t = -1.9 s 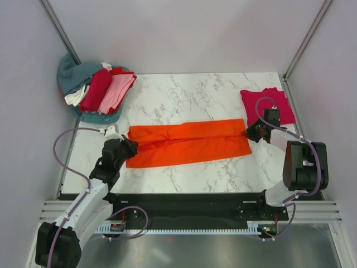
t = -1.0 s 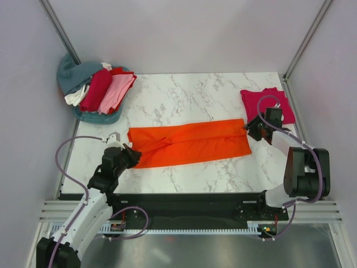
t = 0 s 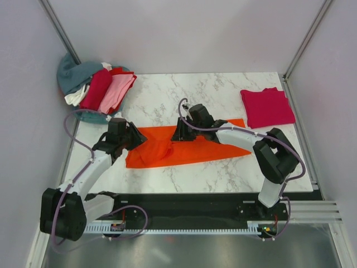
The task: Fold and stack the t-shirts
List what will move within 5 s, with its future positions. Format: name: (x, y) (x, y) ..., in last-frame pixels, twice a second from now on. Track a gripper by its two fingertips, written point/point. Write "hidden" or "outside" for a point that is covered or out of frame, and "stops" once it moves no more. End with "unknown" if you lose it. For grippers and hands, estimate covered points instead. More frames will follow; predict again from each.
orange t-shirt: (188, 143) (188, 143) (189, 143) (190, 143) (190, 144) (190, 143) (187, 140) (176, 147) (181, 147) stops
robot's left gripper: (141, 142)/(146, 139) (141, 146)/(145, 143) (138, 151)/(142, 148) (137, 142)/(140, 140) (140, 142)/(140, 142) (143, 137)/(143, 137) (152, 122)/(152, 122) (175, 100)/(175, 100) (192, 96)/(192, 96) (191, 84)/(192, 83) (190, 125)/(191, 125)
robot's right gripper: (172, 140)/(176, 140) (165, 144)/(166, 144) (173, 150)/(174, 150) (182, 143)/(182, 143) (216, 143)/(216, 143) (230, 148)/(230, 148) (222, 152)/(222, 152) (167, 182)/(167, 182) (183, 155)/(183, 155) (203, 130)/(211, 132) (198, 112)/(204, 115)

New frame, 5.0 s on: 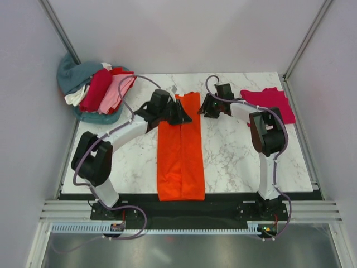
orange t-shirt: (181, 147) (181, 147) (184, 139) (186, 136) (186, 136) (186, 136) (186, 137) (186, 137) (185, 134) (184, 120) (182, 116)
robot's left gripper: (190, 121)/(191, 120) (185, 160)/(187, 160) (185, 154)/(187, 153) (164, 160)/(171, 157) (158, 175)/(166, 171) (160, 181)/(167, 178) (162, 182)/(166, 181) (165, 184)/(165, 184) (167, 173)/(167, 173) (166, 138)/(166, 138) (164, 117)/(164, 117)
robot's right gripper: (198, 114)/(205, 116) (200, 104)/(200, 104) (204, 90)/(208, 93) (210, 128)/(215, 131) (210, 170)/(216, 171) (206, 181)/(208, 181) (208, 184)/(208, 184) (208, 184)/(208, 184) (207, 174)/(207, 174) (199, 137)/(199, 137) (201, 119)/(201, 119)

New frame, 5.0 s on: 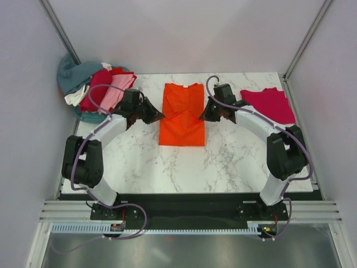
orange t-shirt: (182, 116) (182, 114) (182, 113) (182, 113) (182, 113) (182, 113) (182, 113) (182, 115) (184, 126) (186, 136) (186, 137)
robot's left gripper: (164, 116)/(164, 116) (164, 111)/(164, 111) (163, 110)/(167, 107) (158, 117)/(165, 110) (154, 142)/(162, 137) (155, 140)/(161, 137) (157, 142)/(161, 139) (161, 142)/(161, 142) (165, 151)/(165, 151) (167, 162)/(167, 162) (167, 158)/(167, 158)
robot's right gripper: (201, 118)/(201, 118) (200, 115)/(200, 115) (197, 109)/(205, 112) (202, 117)/(209, 119) (199, 138)/(204, 139) (200, 142)/(202, 142) (200, 142)/(200, 142) (201, 143)/(201, 143) (208, 150)/(208, 150) (214, 156)/(214, 156) (215, 145)/(215, 145)

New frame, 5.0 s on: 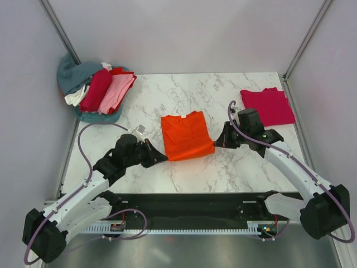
orange t-shirt: (186, 137) (187, 132) (186, 127) (184, 121) (184, 121) (184, 122) (184, 121) (185, 120) (206, 111) (237, 100) (273, 103)
robot's left gripper: (167, 158)/(167, 158) (164, 135)/(164, 135) (162, 117)/(162, 117) (161, 103)/(164, 100) (156, 110)/(164, 103) (156, 120)/(163, 114) (158, 119)/(164, 114) (165, 115)/(167, 113) (172, 109)/(172, 109) (215, 96)/(215, 96) (257, 98)/(257, 98)
robot's right gripper: (215, 144)/(215, 144) (211, 125)/(211, 125) (206, 109)/(206, 109) (197, 97)/(206, 101) (199, 107)/(208, 111) (197, 110)/(204, 112) (200, 111)/(200, 111) (199, 111)/(199, 111) (206, 105)/(206, 105) (253, 87)/(253, 87) (295, 90)/(295, 90)

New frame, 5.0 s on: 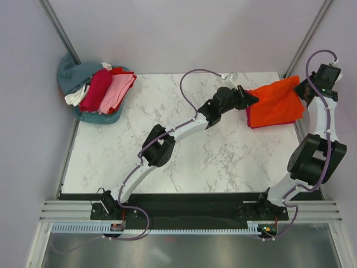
orange t-shirt: (276, 103) (271, 99) (272, 105) (270, 107) (266, 107) (266, 107) (266, 107) (266, 107) (266, 107) (264, 107) (247, 108)
folded magenta t-shirt: (268, 108) (268, 108) (268, 108) (268, 108) (268, 108) (268, 108) (268, 108) (268, 108) (268, 108) (267, 108) (252, 110)
robot's left gripper: (258, 99)/(258, 99) (262, 91)/(262, 91) (265, 98)/(265, 98) (257, 105)/(257, 105) (238, 97)/(246, 92) (222, 95)/(228, 91) (192, 98)/(198, 95) (177, 111)/(183, 108) (172, 120)/(179, 118) (171, 123)/(177, 121) (170, 123)/(177, 121)
robot's right gripper: (295, 90)/(295, 90) (293, 91)/(293, 91) (296, 93)/(296, 93) (289, 98)/(289, 98) (281, 88)/(289, 100) (276, 83)/(288, 91) (247, 94)/(257, 95) (234, 108)/(250, 105) (240, 111)/(253, 107) (251, 113)/(256, 111) (240, 113)/(241, 113)

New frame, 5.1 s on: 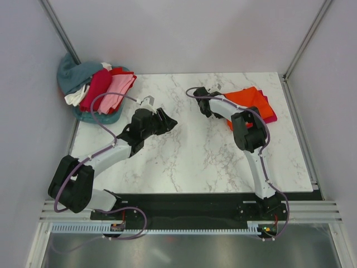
folded magenta t-shirt: (249, 111) (247, 111) (247, 111) (247, 111) (244, 115) (243, 118) stops
robot's left gripper: (170, 124)/(176, 122) (171, 126)/(177, 124) (178, 127)/(183, 124) (176, 126)/(181, 124) (176, 127)/(181, 125) (187, 116)/(193, 114) (205, 96)/(210, 94) (211, 99)/(215, 96) (216, 102)/(221, 99) (216, 103)/(220, 101) (220, 102)/(220, 102)
robot's right gripper: (231, 115)/(235, 113) (211, 103)/(226, 101) (258, 91)/(269, 96) (263, 95)/(271, 102) (258, 109)/(265, 116) (265, 115)/(273, 124) (262, 99)/(267, 104) (256, 104)/(262, 110) (255, 105)/(256, 106) stops

